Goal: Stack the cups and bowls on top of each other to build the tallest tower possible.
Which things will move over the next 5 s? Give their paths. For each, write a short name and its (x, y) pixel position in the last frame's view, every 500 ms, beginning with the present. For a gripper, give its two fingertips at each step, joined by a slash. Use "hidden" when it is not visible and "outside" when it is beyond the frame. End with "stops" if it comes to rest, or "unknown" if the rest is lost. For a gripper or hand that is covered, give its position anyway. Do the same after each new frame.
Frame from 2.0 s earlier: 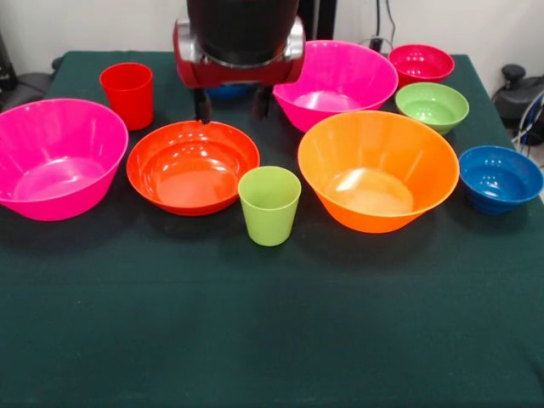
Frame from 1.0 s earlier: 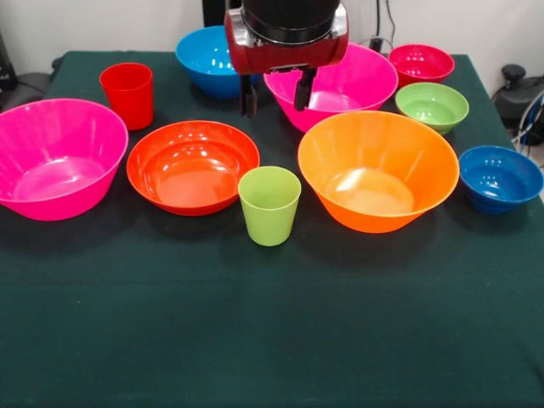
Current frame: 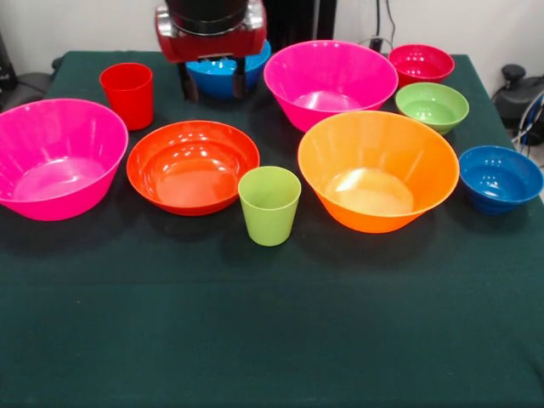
gripper: (248, 98)/(212, 102) (197, 70)/(163, 72) (146, 31)/(112, 31) (134, 43)/(103, 43) (153, 53)/(123, 54) (166, 59)/(137, 60) (181, 65)/(153, 68) (193, 71)/(166, 75) (202, 70)/(177, 74) (217, 75)/(191, 78) (240, 74)/(215, 76)

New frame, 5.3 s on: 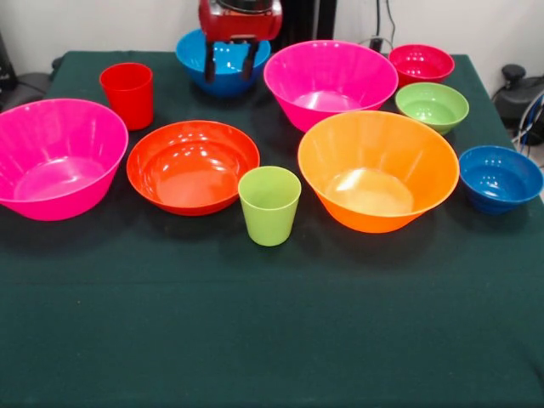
red cup: (128, 96) (128, 96) (128, 96) (128, 96) (128, 96) (128, 96) (128, 96) (128, 96) (128, 96) (141, 89) (138, 90)
gripper: (246, 79)/(219, 81) (184, 74)/(155, 73) (155, 68)/(126, 65) (160, 72)/(131, 70) (167, 79)/(139, 78) (171, 85)/(143, 84) (170, 86)/(143, 86) (167, 85)/(140, 84) (170, 86)/(144, 86) (186, 90)/(160, 92) (178, 95)/(167, 95)

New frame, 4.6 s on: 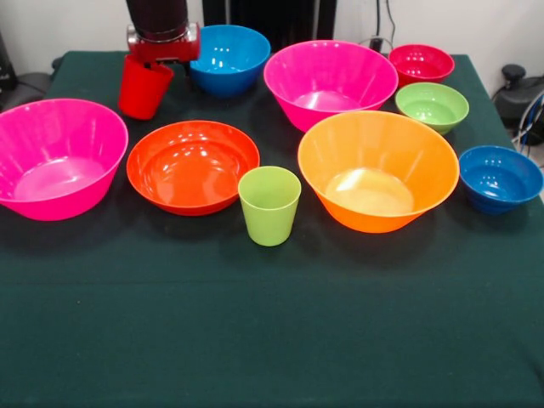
red cup: (144, 88) (136, 91) (129, 94) (127, 94) (128, 88) (135, 77) (153, 70) (195, 73) (229, 77) (241, 86) (251, 99)
gripper: (190, 93)/(165, 94) (158, 94)/(158, 94) (154, 95)/(154, 95) (154, 93)/(154, 93) (159, 87)/(159, 87) (167, 73)/(167, 73) (191, 69)/(191, 69) (242, 74)/(242, 74) (264, 75)/(264, 75) (274, 89)/(274, 89) (281, 101)/(281, 101)

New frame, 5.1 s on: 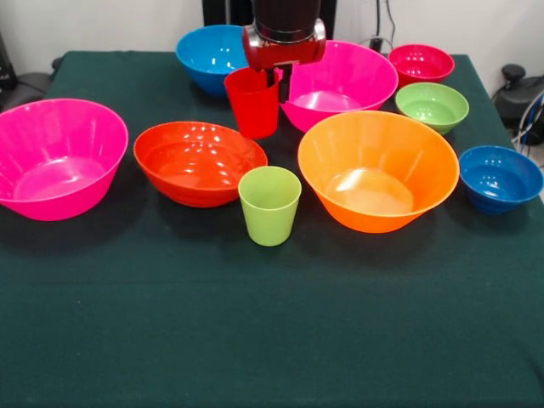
red cup: (253, 102) (243, 112) (213, 124) (166, 140) (150, 139) (141, 122) (144, 90) (152, 90) (159, 94) (163, 116) (186, 147)
shallow red-orange bowl: (200, 164) (197, 160) (193, 168) (201, 164) (211, 161) (229, 176) stops
green cup: (269, 206) (269, 206) (269, 206) (269, 206) (270, 206) (300, 223) (328, 270) (314, 278) (297, 286) (266, 295) (236, 300)
gripper: (281, 101)/(281, 101) (270, 112)/(270, 112) (237, 126)/(237, 126) (192, 141)/(192, 141) (181, 136)/(181, 136) (172, 123)/(172, 123) (179, 90)/(179, 90) (192, 88)/(192, 88) (191, 95)/(191, 95) (195, 116)/(195, 116) (216, 148)/(216, 148)

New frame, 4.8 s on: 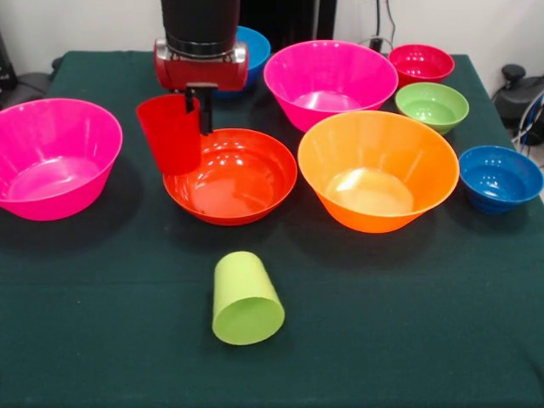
red cup: (171, 133) (208, 167) (238, 181) (248, 188) (236, 188) (208, 187) (210, 187) (222, 188) (244, 192) (256, 192) (271, 184)
shallow red-orange bowl: (230, 177) (230, 177) (230, 180) (230, 185) (230, 185) (230, 185) (230, 185) (230, 185) (232, 189) (235, 196) (235, 196)
green cup: (246, 299) (221, 302) (217, 302) (220, 302) (226, 302) (230, 301) stops
gripper: (204, 133)/(204, 133) (240, 164)/(240, 164) (272, 181)/(272, 181) (279, 187)/(279, 187) (265, 187)/(265, 187) (241, 186)/(241, 186) (241, 185)/(241, 185) (251, 187)/(251, 187) (281, 194)/(281, 194) (288, 192)/(288, 192) (298, 180)/(298, 180)

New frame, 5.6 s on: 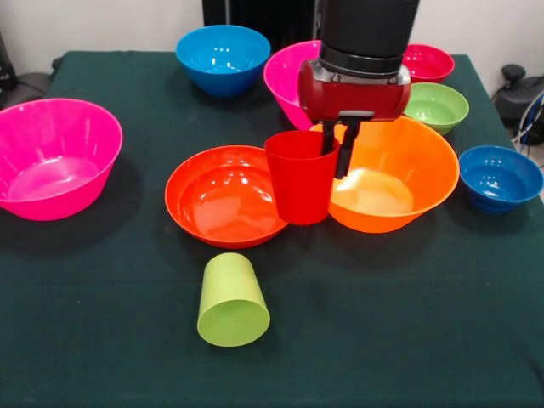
red cup: (303, 176) (320, 178) (282, 195) (244, 207) (236, 210) (239, 212) (251, 214) (266, 214) (282, 213) (297, 213) (303, 212)
green cup: (233, 301) (233, 301) (233, 301) (230, 301) (229, 302) (232, 304) (237, 307) (243, 309) (246, 310) stops
gripper: (337, 176)/(337, 176) (358, 179)/(358, 179) (321, 198)/(321, 198) (272, 212)/(272, 212) (269, 214)/(269, 214) (272, 214)/(272, 214) (283, 216)/(283, 216) (297, 215)/(297, 215) (315, 214)/(315, 214) (331, 214)/(331, 214) (336, 212)/(336, 212)

